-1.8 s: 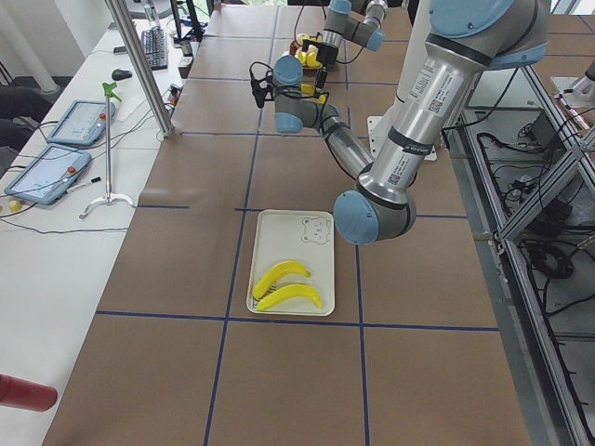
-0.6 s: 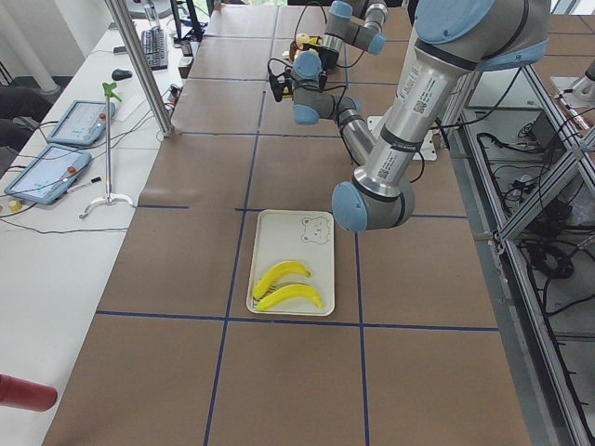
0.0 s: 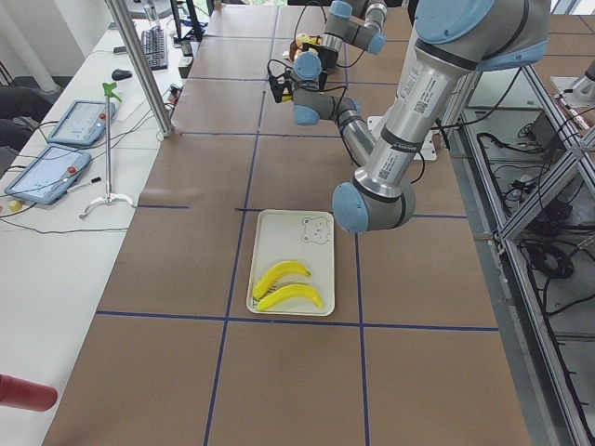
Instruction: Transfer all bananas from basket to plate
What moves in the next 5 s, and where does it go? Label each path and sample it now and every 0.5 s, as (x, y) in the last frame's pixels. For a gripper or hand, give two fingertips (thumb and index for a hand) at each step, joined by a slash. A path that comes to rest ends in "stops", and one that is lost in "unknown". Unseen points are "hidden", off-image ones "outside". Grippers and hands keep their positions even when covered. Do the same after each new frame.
yellow banana: (303, 94) (298, 108) (293, 132) (292, 172) (290, 213) (288, 246) (282, 256) (281, 259) stops
robot's left gripper: (293, 100)/(291, 93) (292, 108)/(289, 100) (279, 137)/(276, 130) (275, 178)/(272, 171) (279, 224)/(274, 217) (277, 256)/(272, 250) (270, 267)/(265, 260) (269, 269)/(257, 251) (271, 251)/(262, 227) (275, 234)/(267, 209) (275, 225)/(269, 201)
robot's right gripper: (314, 103)/(312, 103) (315, 98)/(313, 97) (307, 85)/(307, 84) (300, 75)/(299, 71) (301, 65)/(299, 57) (303, 52)/(298, 43) (303, 48)/(298, 39) (302, 47)/(297, 38) (304, 42)/(299, 33) (312, 36)/(306, 28) (318, 32)/(312, 24)

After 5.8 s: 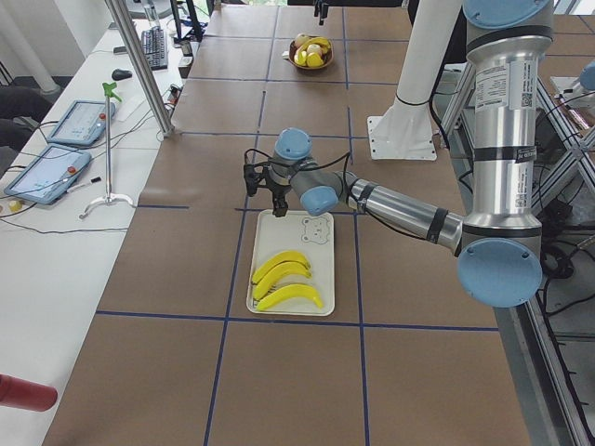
hand on the left: outside outside outside outside outside outside outside outside (9, 100)/(11, 107) (19, 101)/(21, 108) (33, 103)/(36, 109)
hand on the right: outside outside outside outside outside outside outside outside (6, 97)/(12, 99) (15, 97)/(21, 100) (28, 98)/(35, 102)
robot's right gripper: (319, 27)/(314, 20) (317, 28)/(313, 20) (318, 32)/(314, 23) (320, 36)/(318, 28) (320, 44)/(320, 34) (320, 44)/(320, 33) (321, 45)/(321, 33) (320, 48)/(320, 35) (322, 49)/(322, 35) (325, 49)/(324, 37) (324, 48)/(323, 40)

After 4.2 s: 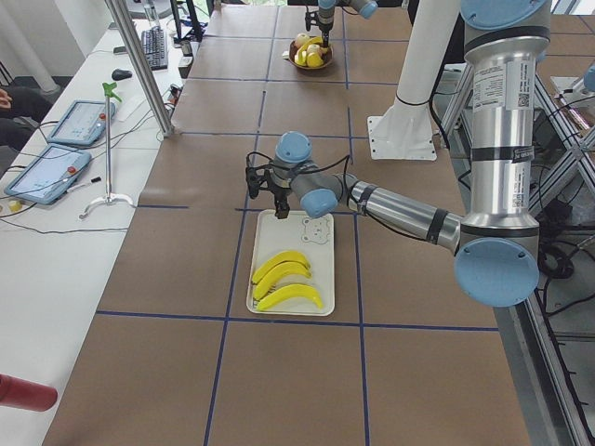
yellow banana: (314, 45) (313, 45) (312, 46) (308, 44) (301, 39) (295, 34) (290, 42) (290, 53) (292, 64) (292, 78) (291, 91)
hand on the left: (9, 100)/(11, 107) (23, 102)/(26, 108) (38, 103)/(42, 109) (47, 101)/(51, 107) (51, 96)/(55, 102) (56, 91)/(59, 98) (56, 97)/(60, 101) outside outside outside outside
hand on the right: (6, 97)/(12, 99) (19, 98)/(26, 101) (33, 99)/(40, 102) (43, 97)/(50, 101) (48, 93)/(56, 96) (54, 88)/(61, 92) (80, 42)/(84, 39) (104, 35)/(110, 32) (128, 33)/(138, 30) (143, 33)/(155, 30) (146, 33)/(158, 30)
robot's left gripper: (277, 215)/(273, 190) (278, 216)/(274, 191) (279, 217)/(274, 192) (279, 217)/(275, 192) (280, 217)/(275, 192) (280, 217)/(275, 192) (280, 215)/(276, 190) (277, 199)/(273, 174) (272, 161)/(264, 138) (278, 130)/(266, 111) (284, 108)/(269, 93)
robot's right gripper: (323, 49)/(323, 36) (325, 48)/(324, 39) (323, 48)/(323, 40) (320, 43)/(320, 36) (313, 35)/(313, 27) (305, 33)/(306, 25) (301, 41)/(301, 34) (297, 54)/(298, 49) (299, 72)/(300, 68) (301, 82)/(302, 77) (302, 95)/(303, 90)

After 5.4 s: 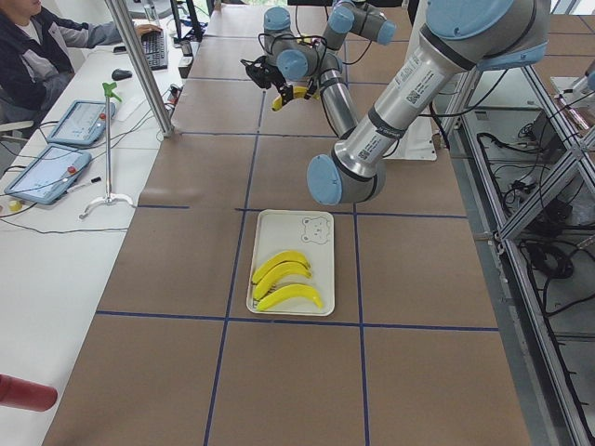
yellow banana: (294, 96) (295, 96) (296, 96) (296, 96) (297, 97) (297, 107) (294, 143) (291, 179) (290, 205) (289, 231) (289, 244)
robot's left gripper: (284, 106)/(269, 91) (286, 109)/(271, 95) (288, 111)/(274, 98) (285, 109)/(276, 101) (284, 107)/(278, 102) (283, 116)/(278, 111) (280, 145)/(275, 139) (276, 186)/(272, 180) (277, 218)/(273, 211) (276, 243)/(272, 235) (271, 251)/(264, 231)
robot's right gripper: (305, 100)/(306, 94) (306, 100)/(307, 94) (306, 100)/(307, 94) (306, 99)/(307, 93) (308, 98)/(308, 88) (307, 91)/(308, 79) (303, 82)/(304, 70) (297, 72)/(297, 59) (296, 65)/(294, 53) (297, 63)/(294, 51) (295, 60)/(292, 48)

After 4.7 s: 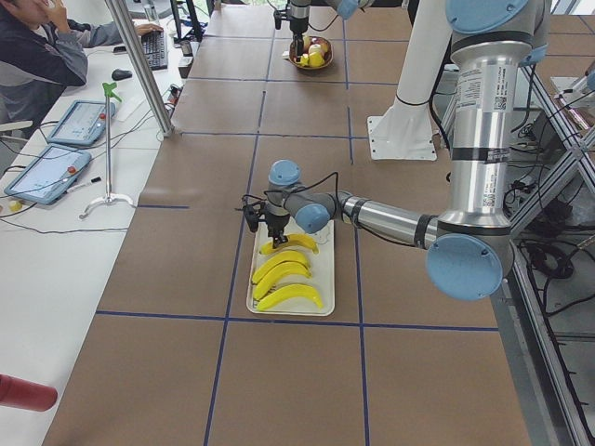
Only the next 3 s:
robot's left gripper: (274, 247)/(271, 238) (265, 254)/(260, 230) (258, 283)/(266, 257) (264, 311)/(277, 283) (272, 319)/(282, 287) (282, 332)/(291, 299) (283, 338)/(292, 306)
robot's right gripper: (297, 63)/(294, 51) (292, 52)/(289, 40) (294, 25)/(287, 15) (303, 9)/(295, 2) (307, 7)/(301, 0) stops

